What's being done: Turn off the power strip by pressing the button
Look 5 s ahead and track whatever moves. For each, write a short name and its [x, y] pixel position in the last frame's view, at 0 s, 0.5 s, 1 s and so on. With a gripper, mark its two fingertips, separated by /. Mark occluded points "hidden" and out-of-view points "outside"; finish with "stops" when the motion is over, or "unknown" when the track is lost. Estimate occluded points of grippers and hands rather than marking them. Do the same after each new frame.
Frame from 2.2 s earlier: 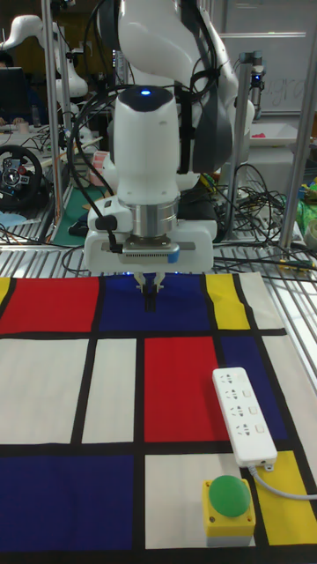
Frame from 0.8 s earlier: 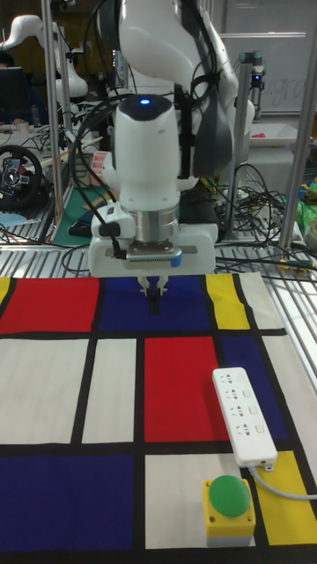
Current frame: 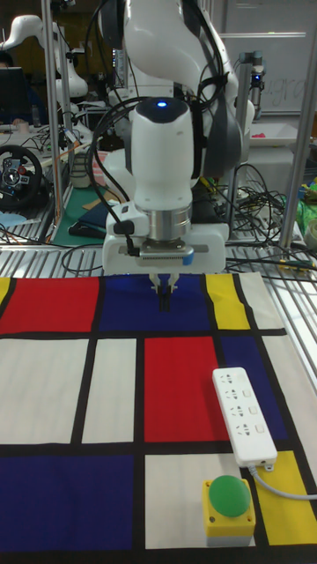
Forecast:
robot gripper: [161, 311]/[167, 311] [164, 311]/[170, 311] [166, 312]/[172, 312] [167, 312]/[173, 312] [168, 313]/[174, 313] [168, 314]/[174, 314] [169, 315]/[175, 314] [169, 315]/[176, 315] [170, 316]/[177, 314] [171, 316]/[178, 314] [175, 317]/[182, 315]

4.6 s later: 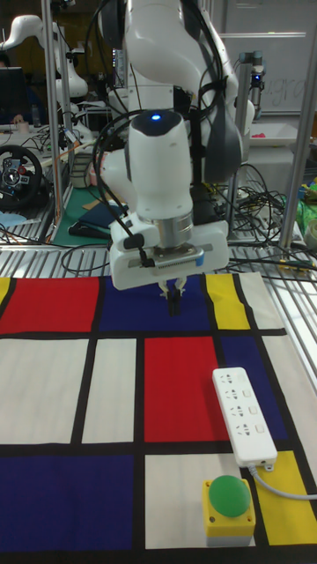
robot gripper: [171, 316]/[178, 314] [176, 317]/[183, 316] [190, 316]/[197, 315] [211, 314]/[217, 313] [220, 316]/[226, 315] [224, 323]/[230, 322] [228, 330]/[234, 329] [228, 335]/[237, 333] [224, 336]/[240, 334] [220, 337]/[243, 335] [215, 338]/[247, 336]

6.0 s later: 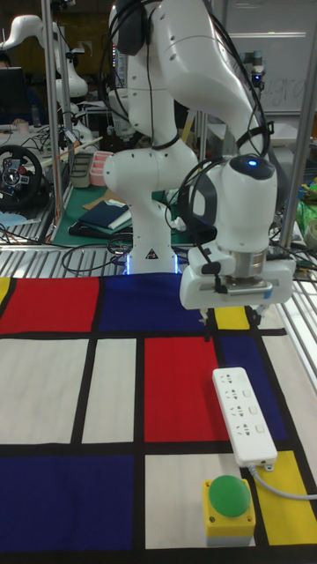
robot gripper: [207, 340]/[253, 338] [206, 354]/[251, 351] [205, 361]/[249, 359] [203, 367]/[247, 365] [201, 372]/[246, 372] [200, 377]/[244, 378] [199, 379]/[243, 380] [199, 378]/[242, 379] [199, 378]/[242, 379] [199, 380]/[243, 380] [200, 377]/[244, 377]

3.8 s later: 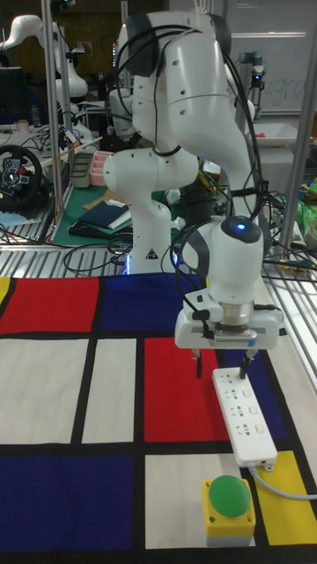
robot gripper: [199, 377]/[242, 378] [199, 379]/[243, 380] [199, 379]/[243, 379] [200, 373]/[245, 373] [201, 368]/[247, 367] [202, 364]/[249, 362] [204, 359]/[251, 357] [200, 354]/[247, 351] [192, 346]/[240, 342] [183, 339]/[232, 335] [170, 332]/[220, 330]

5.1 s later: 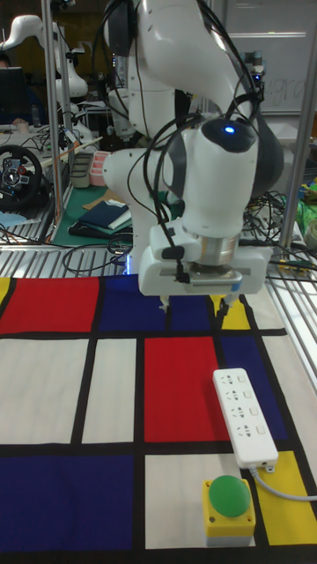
robot gripper: [168, 331]/[218, 329] [155, 332]/[206, 330] [151, 332]/[198, 330] [154, 332]/[193, 331] [156, 332]/[188, 331] [159, 332]/[183, 331] [161, 332]/[178, 332] [163, 333]/[172, 332] [164, 332]/[170, 332] [157, 327]/[164, 327] [147, 318]/[153, 318]

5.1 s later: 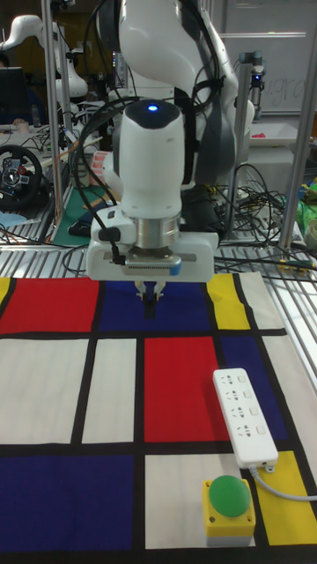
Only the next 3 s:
robot gripper: [147, 318]/[153, 318] [134, 314]/[140, 314] [130, 308]/[137, 308] [127, 301]/[133, 301] [124, 296]/[131, 296] [126, 290]/[132, 290] [127, 283]/[133, 283]

